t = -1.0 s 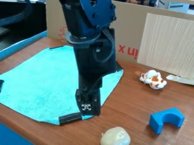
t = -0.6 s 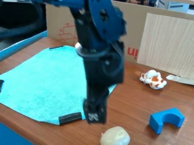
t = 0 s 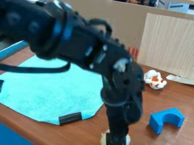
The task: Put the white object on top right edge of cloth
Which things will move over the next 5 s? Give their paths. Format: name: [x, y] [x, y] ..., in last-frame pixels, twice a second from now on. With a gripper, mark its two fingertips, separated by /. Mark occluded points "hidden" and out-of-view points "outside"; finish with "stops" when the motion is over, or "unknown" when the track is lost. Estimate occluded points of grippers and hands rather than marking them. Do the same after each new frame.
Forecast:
off-white potato-shaped object: [115, 138] [116, 138] [116, 137] [116, 130] [116, 124] [115, 124] [116, 122] [116, 121] [116, 121] [107, 102] [94, 77]
black robot gripper: [117, 144]/[115, 135] [119, 144]/[116, 137] [118, 144]/[115, 134] [117, 131]/[112, 122] [114, 114]/[106, 104] [113, 115]/[105, 102] [114, 124]/[108, 109] [115, 132]/[110, 114] [114, 134]/[109, 117] [106, 115]/[99, 99] [96, 87]/[86, 76]

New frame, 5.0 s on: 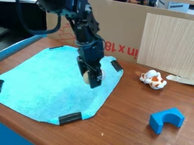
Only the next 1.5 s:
off-white potato-shaped object: [94, 77] [95, 66] [97, 63] [99, 67]
black robot gripper: [96, 87]/[86, 76] [99, 75]/[87, 66] [102, 71]/[89, 63] [102, 70]/[89, 61]

